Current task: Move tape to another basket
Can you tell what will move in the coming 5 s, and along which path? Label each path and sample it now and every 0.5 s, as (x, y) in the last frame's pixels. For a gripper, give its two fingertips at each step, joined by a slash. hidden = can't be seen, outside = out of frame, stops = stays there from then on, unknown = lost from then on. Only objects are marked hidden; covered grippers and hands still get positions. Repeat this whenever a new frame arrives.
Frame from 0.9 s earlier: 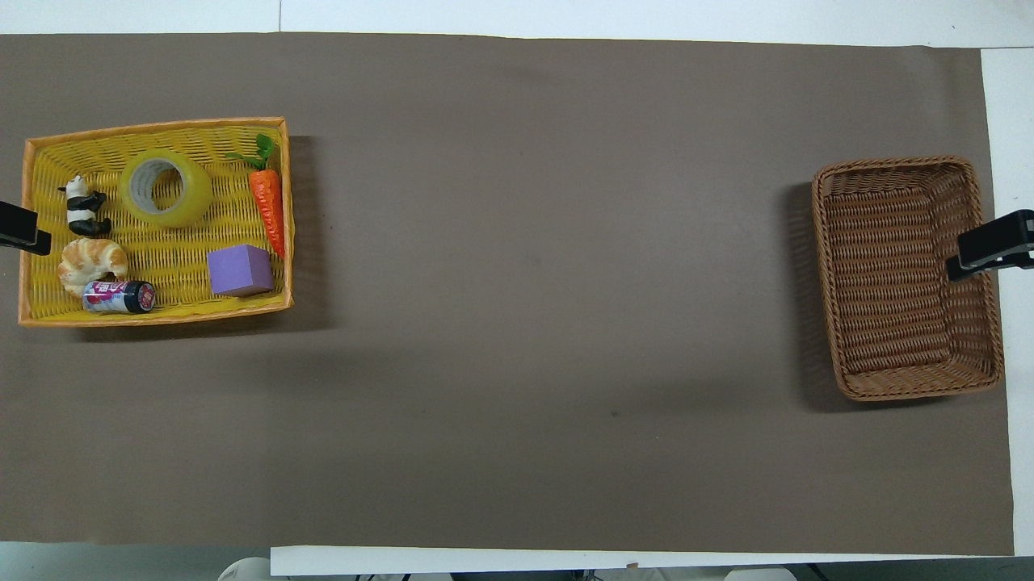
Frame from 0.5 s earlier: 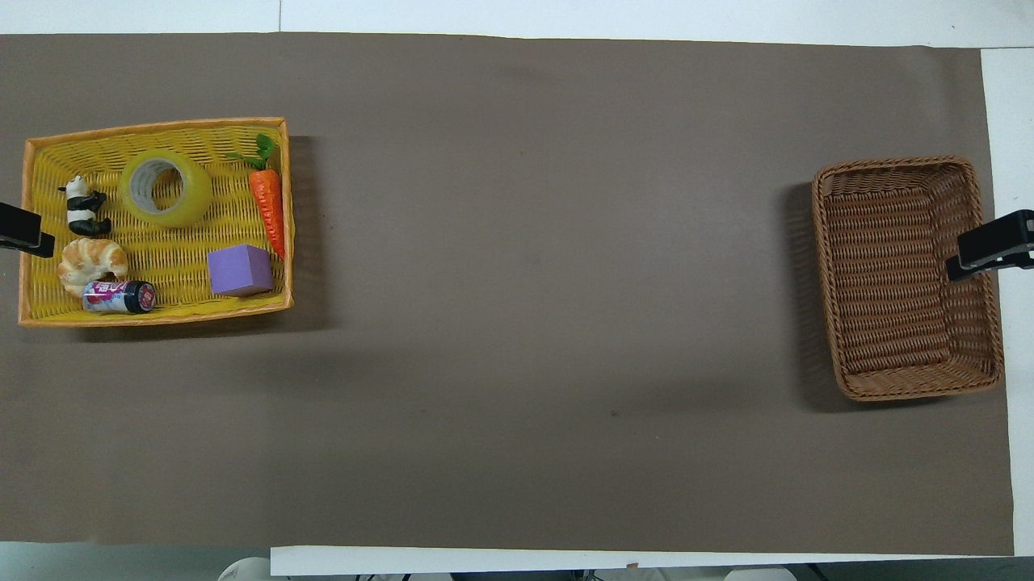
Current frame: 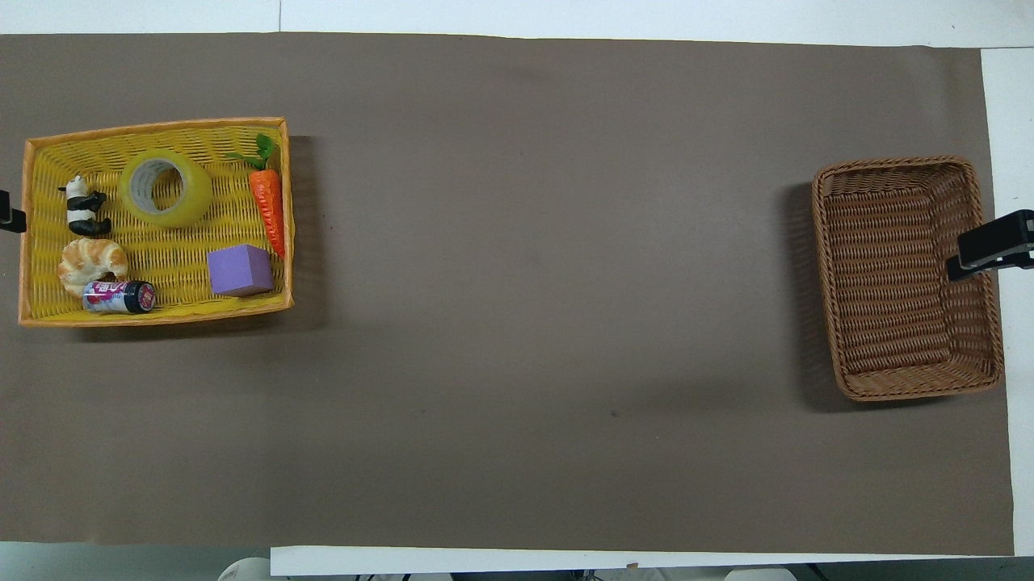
yellow tape roll: (166, 189) (166, 189) (166, 189) (166, 189) (170, 190) (157, 157) (319, 175) (490, 229) (477, 215) stops
robot's left gripper: (12, 218)/outside (92, 176)/(23, 187) (143, 185)/(84, 192) (157, 189)/(106, 195) (154, 198)/(140, 200) (129, 172)/(115, 175) (305, 188)/(290, 192) (472, 246)/(456, 250) (451, 231)/(435, 235) stops
robot's right gripper: outside/(955, 270) outside/(955, 270) outside/(955, 270) outside/(955, 270) outside/(955, 270) outside/(955, 270) outside/(972, 270) (954, 240)/(893, 232) (693, 203)/(672, 168) (574, 223)/(550, 185) (529, 235)/(504, 196)

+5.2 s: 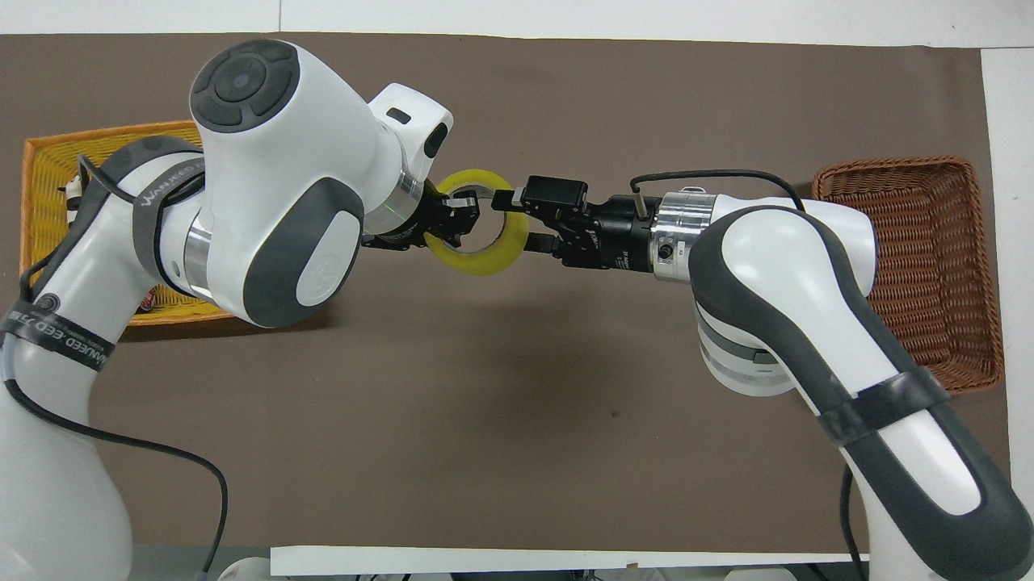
yellow tape roll: (477, 221) (477, 221) (479, 219) (557, 203) (747, 210) (919, 265) (894, 280) (898, 291) stops
robot's left gripper: (452, 237)/(436, 241) (452, 237)/(436, 241) (455, 236)/(433, 242) (366, 202)/(292, 230) (25, 189)/outside outside outside (34, 227)/outside (62, 236)/outside (85, 240)/outside (92, 245)/(3, 248)
robot's right gripper: (524, 239)/(497, 201) (514, 235)/(496, 211) (513, 235)/(496, 212) (544, 226)/(528, 204) (819, 224)/(810, 212) (944, 278)/(942, 274) (920, 289)/(917, 289) (922, 300)/(918, 299) (929, 298)/(921, 298) (990, 239)/(950, 257) outside/(981, 259)

